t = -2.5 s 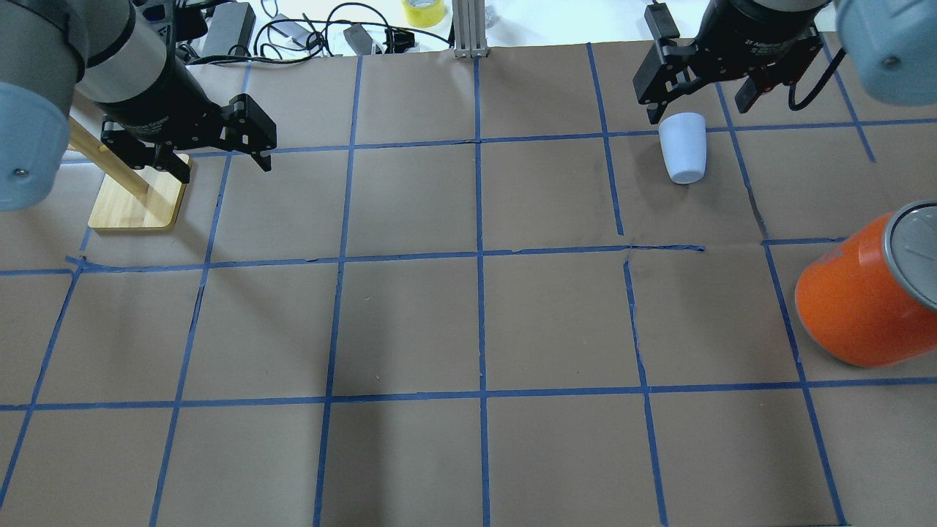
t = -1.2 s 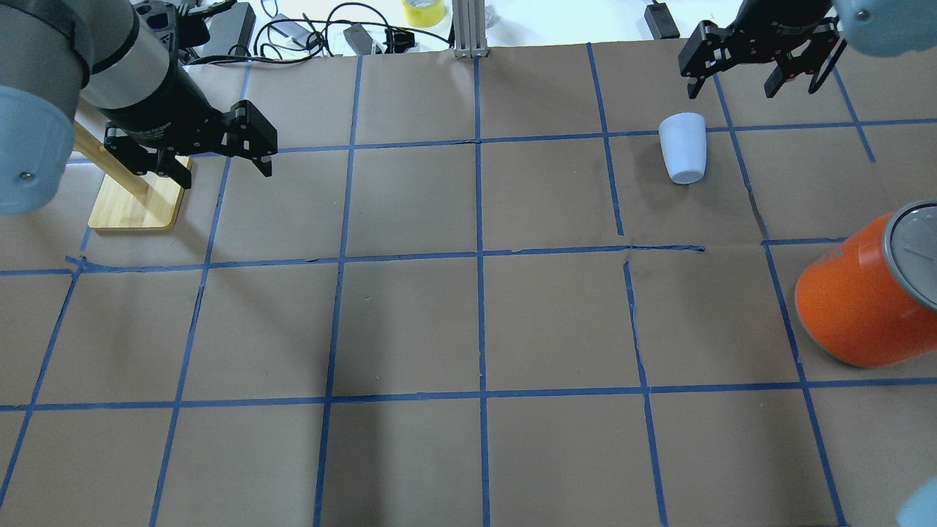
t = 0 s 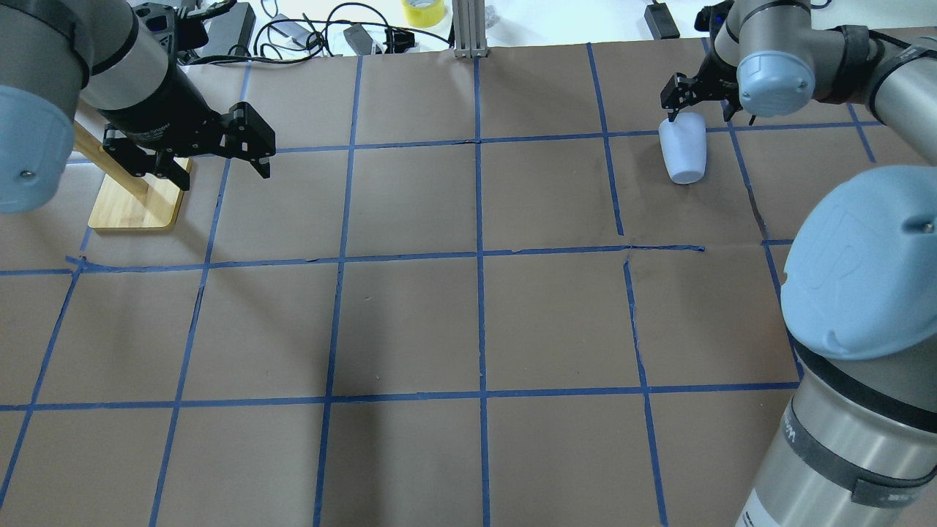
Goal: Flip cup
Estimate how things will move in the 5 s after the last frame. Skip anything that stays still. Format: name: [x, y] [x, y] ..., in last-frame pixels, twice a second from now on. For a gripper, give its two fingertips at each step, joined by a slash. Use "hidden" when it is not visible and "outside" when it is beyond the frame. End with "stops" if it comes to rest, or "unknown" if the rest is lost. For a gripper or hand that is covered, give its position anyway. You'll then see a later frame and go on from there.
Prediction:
white plastic cup: [684, 148] [684, 148] [684, 148] [684, 148] [649, 145] [613, 143] [560, 147] [511, 165] hidden hidden [444, 230]
robot's left gripper: [191, 184]/[265, 172] [192, 184]/[265, 172] [192, 184]/[265, 172] [189, 187]/[262, 175] [182, 186]/[256, 174] [179, 188]/[253, 176] [144, 197]/[220, 183] [102, 198]/[179, 184] [108, 204]/[184, 190] [111, 206]/[187, 193] [112, 211]/[187, 198]
robot's right gripper: [674, 117]/[725, 117] [664, 126]/[712, 124] [659, 135]/[706, 134] [661, 141]/[700, 140] [670, 149]/[687, 148] [645, 133]/[662, 131] [544, 139]/[560, 133] [461, 184]/[472, 172] [425, 215]/[431, 200] [428, 235]/[428, 219] [431, 240]/[430, 224]

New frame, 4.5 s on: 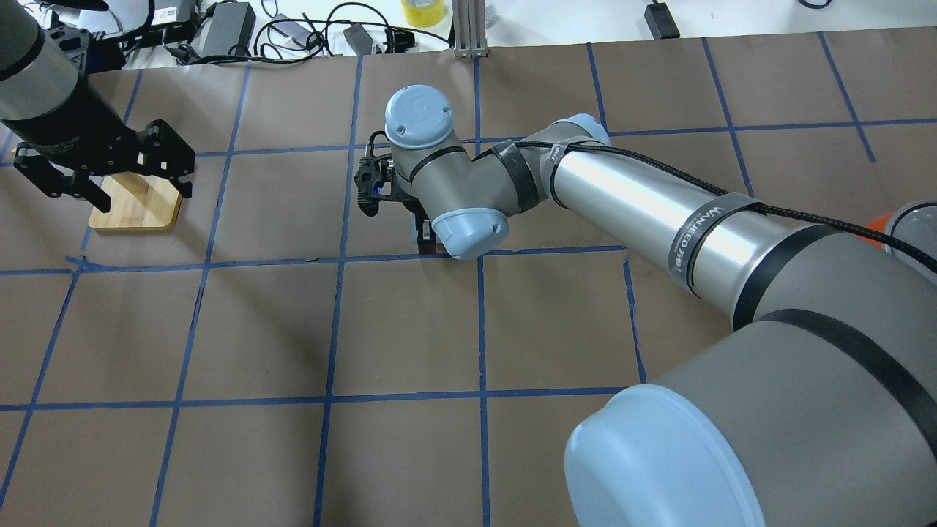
robot's left gripper: [111, 207]/[187, 193] [112, 212]/[187, 199] [114, 216]/[189, 203] [114, 224]/[190, 211] [121, 223]/[195, 210] [125, 206]/[197, 200] [202, 185]/[263, 178] [315, 175]/[364, 163] [378, 193]/[421, 180] [396, 218]/[438, 204] [409, 228]/[449, 213]
robot's right gripper: [429, 235]/[429, 220] [431, 240]/[430, 225] [434, 246]/[433, 229] [434, 252]/[433, 223] [433, 246]/[432, 213] [457, 218]/[464, 181] [535, 167]/[572, 120] [608, 144]/[669, 104] [633, 129]/[709, 110] [653, 124]/[734, 116] [657, 127]/[739, 121]

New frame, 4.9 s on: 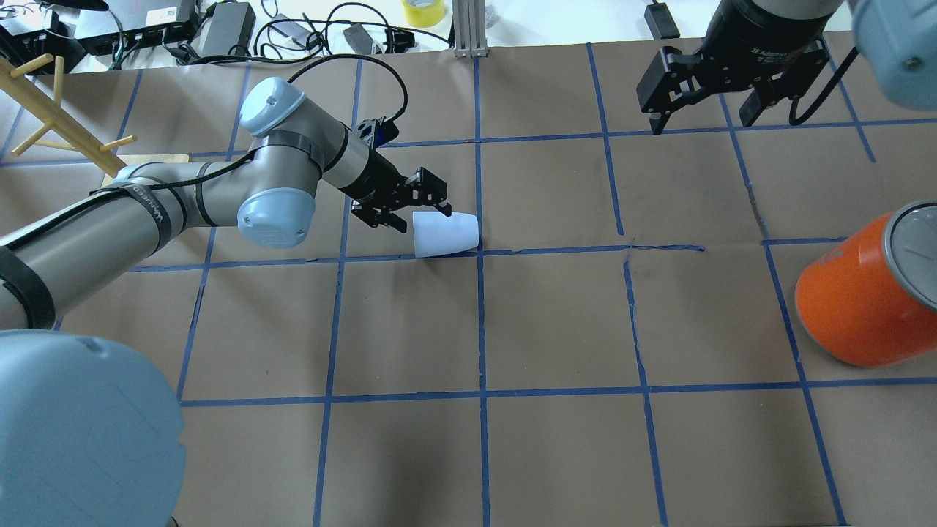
white plastic cup: [445, 233] [444, 233] [421, 220] [394, 201] [357, 181] [305, 165] [276, 160] [270, 167] stops
robot's left gripper: [407, 227]/[448, 212] [422, 230]/[451, 217] [428, 213]/[439, 206] [413, 193]/[417, 191] [364, 154]/[368, 153] [308, 144]/[312, 145] [287, 158]/[291, 158] [287, 164]/[291, 164] [267, 160]/[301, 161] [242, 142]/[301, 135] [196, 142]/[267, 131]

